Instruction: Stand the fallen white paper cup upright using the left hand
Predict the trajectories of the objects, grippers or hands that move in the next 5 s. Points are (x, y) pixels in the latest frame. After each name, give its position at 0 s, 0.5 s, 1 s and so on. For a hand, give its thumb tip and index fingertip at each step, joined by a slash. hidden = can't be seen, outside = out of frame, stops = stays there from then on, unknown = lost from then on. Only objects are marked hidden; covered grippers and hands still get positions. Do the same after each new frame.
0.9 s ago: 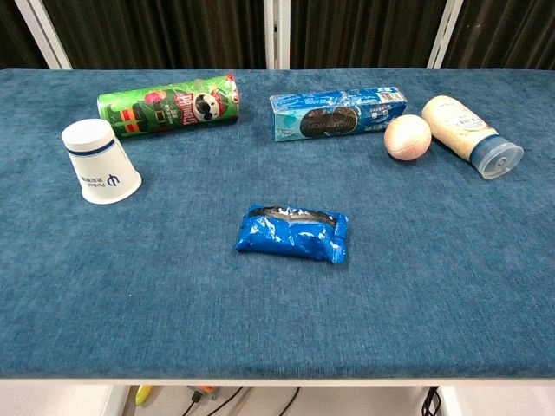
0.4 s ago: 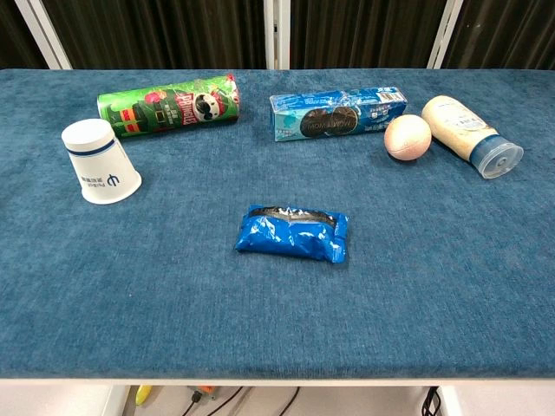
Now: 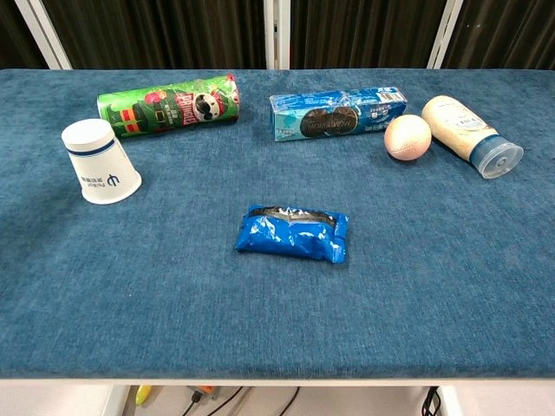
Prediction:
white paper cup: (102, 162) (102, 162) (102, 162) (102, 161) (101, 160) (108, 154) (129, 144) (128, 155) (131, 179) (133, 172) (133, 171)
left robot hand: outside (62, 168)/(140, 80) (80, 183)/(156, 116) (88, 190)/(157, 142) (86, 185)/(139, 150) (97, 177)/(140, 144) (126, 166)/(155, 124) (129, 174)/(144, 128) (121, 202)/(142, 148) (129, 198)/(154, 137) (166, 191)/(190, 137)

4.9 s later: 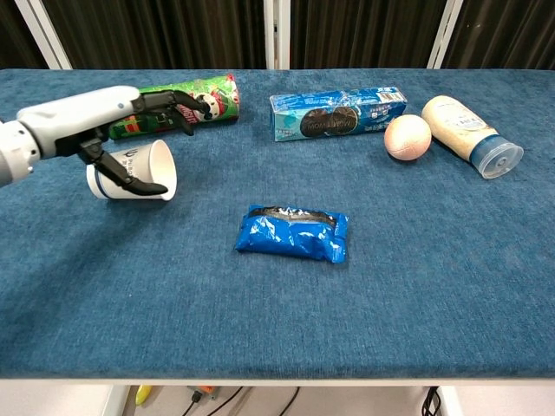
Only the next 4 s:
white paper cup: (133, 172) (134, 169) (130, 169) (128, 172) (114, 141) (92, 130) (74, 146) (88, 157) (95, 161)
left robot hand: (166, 190)/(192, 133) (164, 196)/(185, 149) (154, 199)/(173, 156) (162, 195)/(167, 159) (139, 146)/(145, 115) (110, 122)/(115, 93) (91, 135)/(93, 106) (93, 148)/(96, 109) (77, 131)/(78, 74)

